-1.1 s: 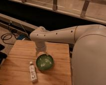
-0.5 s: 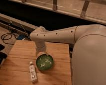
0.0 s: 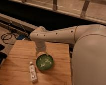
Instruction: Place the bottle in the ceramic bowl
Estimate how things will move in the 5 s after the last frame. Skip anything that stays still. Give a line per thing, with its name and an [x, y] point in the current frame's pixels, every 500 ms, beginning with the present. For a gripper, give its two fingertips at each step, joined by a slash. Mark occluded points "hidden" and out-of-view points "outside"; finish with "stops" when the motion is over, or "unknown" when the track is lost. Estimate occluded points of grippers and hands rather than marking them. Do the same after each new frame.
robot's right gripper: [38, 56]/[48, 55] [37, 56]/[48, 55] [38, 56]/[48, 55] [31, 61]/[42, 58] [26, 65]/[37, 62] [25, 67]/[36, 63] [23, 72]/[34, 67] [23, 74]/[34, 70] [25, 73]/[35, 70] [28, 73]/[39, 70] [27, 75]/[37, 72]

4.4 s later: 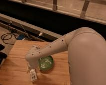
clear plastic bottle with white label: [33, 72] [33, 72] [33, 72] [30, 73] [27, 70] [30, 62] [40, 58] [45, 58] [46, 58] [46, 60] [44, 65]
robot's right gripper: [28, 73]/[38, 70] [27, 74]/[38, 71] [26, 76]/[36, 73] [27, 75]/[32, 74] [26, 72]/[27, 72] [29, 63]/[30, 63] [39, 56]/[40, 56] [45, 58]/[48, 58] [41, 58]/[51, 57] [40, 58]/[52, 57] [40, 58]/[52, 57]

